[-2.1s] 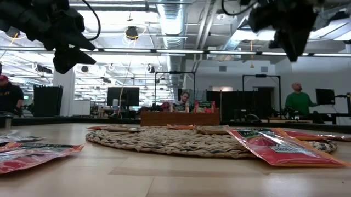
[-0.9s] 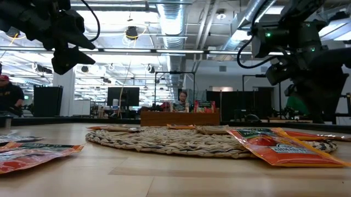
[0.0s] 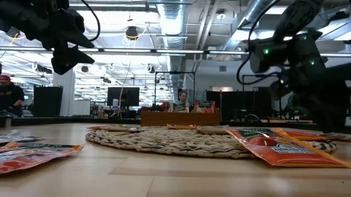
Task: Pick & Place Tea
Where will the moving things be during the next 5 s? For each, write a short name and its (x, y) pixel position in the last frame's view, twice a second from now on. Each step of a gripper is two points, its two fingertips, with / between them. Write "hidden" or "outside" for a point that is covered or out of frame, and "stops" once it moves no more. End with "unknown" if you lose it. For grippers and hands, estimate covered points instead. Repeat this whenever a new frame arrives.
tan tea packet: (336, 137) (336, 137) (334, 134) (310, 124) (270, 89) (221, 62) (191, 75) (181, 91) (180, 95) (180, 101) (179, 105)
robot's left gripper: (94, 61)/(93, 47) (95, 60)/(93, 47) (95, 60)/(94, 47) (97, 57)/(95, 43) (109, 30)/(106, 14) (117, 37)/(115, 21) (117, 47)/(117, 32) (115, 55)/(116, 42) stops
robot's right gripper: (340, 132)/(328, 134) (341, 140)/(332, 141) (336, 141)/(334, 141) (317, 130)/(317, 130) (269, 83)/(269, 83) (228, 54)/(228, 54) (187, 69)/(187, 69) (184, 88)/(184, 88) (184, 89)/(184, 89) (183, 94)/(183, 94) (183, 98)/(183, 98)

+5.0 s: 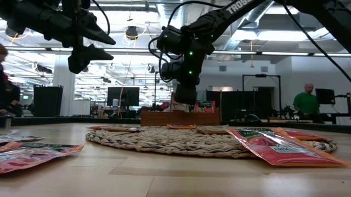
tan tea packet: (179, 105) (179, 105) (179, 105) (180, 105) (181, 106) (182, 112) stops
robot's left gripper: (114, 57)/(115, 44) (114, 57)/(115, 44) (114, 57)/(115, 44) (113, 57)/(114, 43) (113, 57)/(114, 43) (113, 57)/(114, 43) (113, 57)/(114, 43) (111, 55)/(110, 40) (105, 63)/(105, 48) (98, 71)/(98, 56) (103, 64)/(100, 50)
robot's right gripper: (183, 98)/(183, 98) (182, 98)/(182, 98) (182, 99)/(182, 97) (183, 98)/(183, 96) (185, 100)/(185, 97) (184, 101)/(184, 96) (192, 75)/(190, 67) (214, 49)/(209, 57) (211, 70)/(206, 77) (219, 78)/(216, 84) (233, 65)/(230, 71)

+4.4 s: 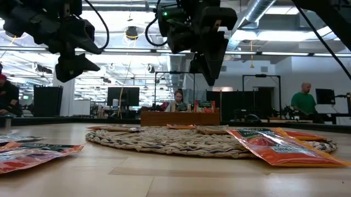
tan tea packet: (213, 130) (213, 130) (213, 130) (214, 130) (214, 129) (215, 129) (217, 129) (219, 129) (222, 130) stops
robot's left gripper: (99, 69)/(100, 54) (99, 68)/(97, 55) (105, 63)/(102, 49) stops
robot's right gripper: (216, 79)/(213, 85) (242, 71)/(238, 76) (223, 97)/(220, 100) (218, 114)/(216, 116) (220, 131)/(218, 130) (221, 131)/(219, 131) (223, 131)/(222, 131) (221, 116)/(218, 116) (222, 119)/(219, 120) (228, 130)/(225, 130) (227, 130)/(226, 130)

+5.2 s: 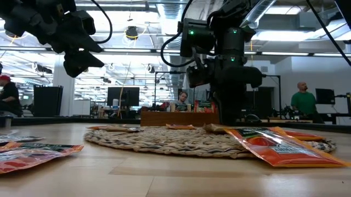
tan tea packet: (221, 129) (221, 126) (217, 121) (197, 84) (189, 81) (184, 88) (180, 96) (180, 103) (180, 107) stops
red and orange tea packet: (281, 148) (280, 148) (289, 150) stops
robot's right gripper: (228, 137)/(227, 137) (230, 139)/(230, 139) (224, 120)/(224, 120) (205, 76)/(205, 76) (182, 59)/(182, 59) (186, 74)/(186, 74) (183, 86)/(183, 86) (182, 93)/(182, 93) (180, 96)/(180, 96) stops

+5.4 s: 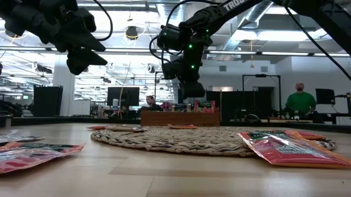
robot's left gripper: (107, 62)/(105, 50) (107, 63)/(105, 50) (105, 63)/(104, 48) (120, 47)/(121, 31) (138, 66)/(142, 53) (146, 83)/(150, 73) (137, 110)/(138, 107) (134, 120)/(132, 119) (135, 122)/(133, 121) (132, 131)/(130, 131) (133, 131)/(132, 131)
robot's right gripper: (183, 99)/(183, 96) (181, 78)/(179, 75) (220, 38)/(219, 40) (241, 42)/(240, 46) (252, 37)/(251, 42) (267, 22)/(264, 28) (275, 17)/(271, 23) stops

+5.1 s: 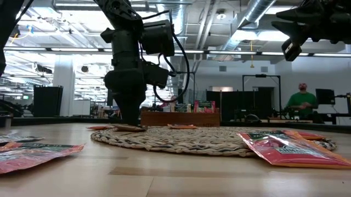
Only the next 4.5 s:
tan tea packet: (128, 128) (139, 122) (154, 89) (179, 49) (180, 65) (179, 93) (179, 103) (181, 111) stops
robot's left gripper: (134, 131)/(133, 131) (143, 120)/(143, 120) (156, 75)/(156, 75) (178, 38)/(178, 38) (179, 55)/(179, 55) (181, 86)/(181, 86) (181, 94)/(181, 94) (182, 103)/(182, 103) stops

